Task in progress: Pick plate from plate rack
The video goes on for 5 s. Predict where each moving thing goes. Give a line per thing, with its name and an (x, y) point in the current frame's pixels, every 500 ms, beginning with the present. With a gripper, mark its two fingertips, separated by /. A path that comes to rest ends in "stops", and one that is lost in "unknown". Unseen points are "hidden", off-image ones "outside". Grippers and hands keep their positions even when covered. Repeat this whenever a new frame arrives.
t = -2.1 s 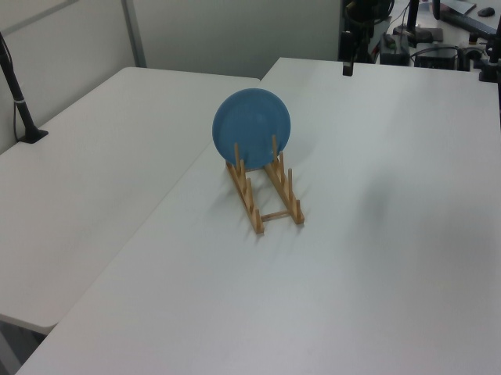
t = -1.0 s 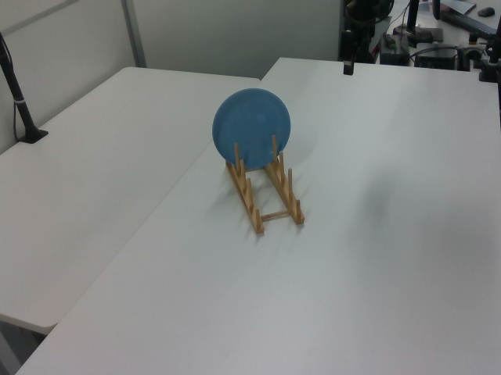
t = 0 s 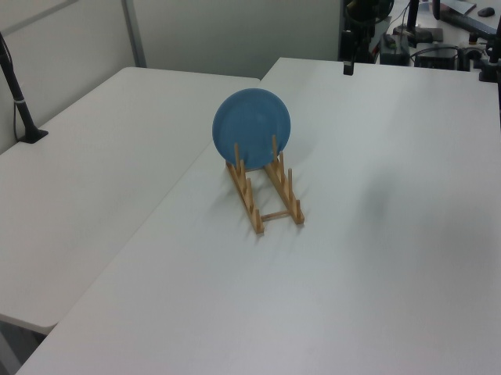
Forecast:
gripper: (362, 60)/(349, 75) (362, 60)/(349, 75) (362, 61)/(348, 75) (358, 59)/(345, 73) (339, 59)/(326, 73) (291, 56)/(280, 75) (275, 72)/(262, 95) (269, 80)/(259, 103) (265, 89)/(260, 103) (262, 90)/(260, 98) (260, 90)/(259, 93)

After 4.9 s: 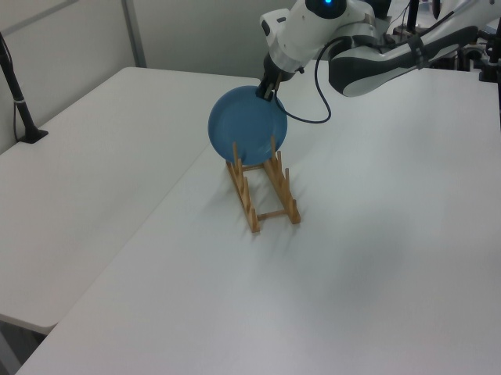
blue plate: (247, 126) (247, 112) (249, 81) (251, 53) (270, 56) (305, 89) (325, 114) (331, 136) (333, 146) stops
gripper: (261, 91)/(260, 94) (259, 77)/(258, 80) (263, 45)/(262, 48) (272, 21)/(270, 22) (294, 35)/(292, 35) (326, 71)/(324, 72) (342, 102)/(341, 103) (344, 126)/(343, 126) (350, 132)/(347, 133) (351, 117)/(340, 120) (351, 89)/(339, 99)

